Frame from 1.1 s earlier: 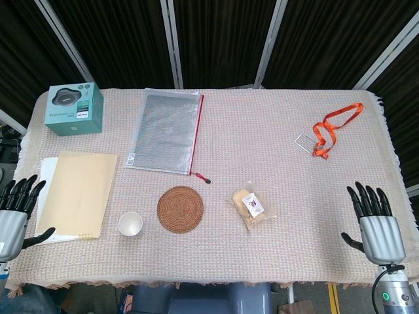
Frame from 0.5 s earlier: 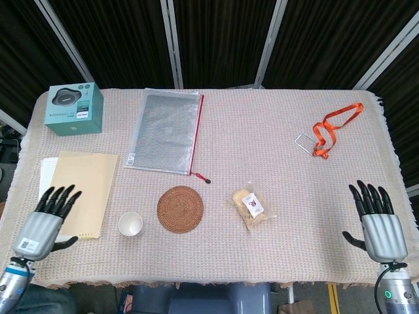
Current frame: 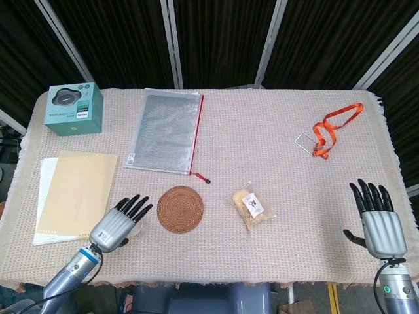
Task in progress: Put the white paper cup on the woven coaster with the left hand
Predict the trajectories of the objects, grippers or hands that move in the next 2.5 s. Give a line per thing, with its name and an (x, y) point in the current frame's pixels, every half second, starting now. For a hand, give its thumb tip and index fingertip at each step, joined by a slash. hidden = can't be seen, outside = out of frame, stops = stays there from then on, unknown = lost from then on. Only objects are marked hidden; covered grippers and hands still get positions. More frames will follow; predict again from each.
white paper cup: (132, 224) (133, 224) (147, 209) (171, 204) (176, 205) (176, 205)
left robot hand: (127, 240)/(152, 205) (135, 234)/(149, 211) (149, 218)/(160, 197) (172, 215)/(185, 194) (174, 218)/(191, 192) (170, 213)/(191, 178)
right robot hand: (344, 231)/(351, 184) (350, 230)/(359, 183) (354, 228)/(363, 181) (357, 226)/(369, 179) stops

